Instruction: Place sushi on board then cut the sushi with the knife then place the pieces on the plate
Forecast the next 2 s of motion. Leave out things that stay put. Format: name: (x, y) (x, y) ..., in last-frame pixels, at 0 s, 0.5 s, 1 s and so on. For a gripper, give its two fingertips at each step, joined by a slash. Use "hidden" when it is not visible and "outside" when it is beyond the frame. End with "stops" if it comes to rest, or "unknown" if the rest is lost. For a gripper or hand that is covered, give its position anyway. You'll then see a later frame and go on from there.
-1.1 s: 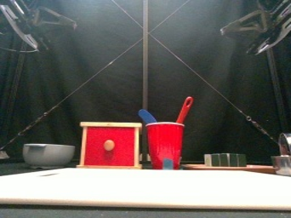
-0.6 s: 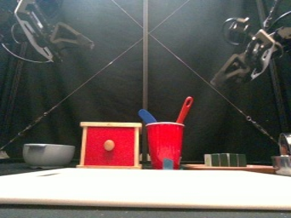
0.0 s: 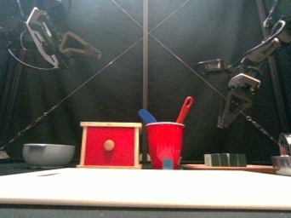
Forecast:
green toy sushi roll: (225, 160) (225, 160) (225, 160) (226, 156) (226, 131)
robot's left gripper: (90, 59)/(90, 59) (89, 62)/(89, 62) (88, 64)/(88, 64) (86, 67)/(86, 67) (86, 67)/(86, 67)
robot's right gripper: (219, 126)/(216, 128) (219, 150)/(213, 146) (218, 163)/(210, 161) (218, 154)/(214, 156) (212, 123)/(218, 131)

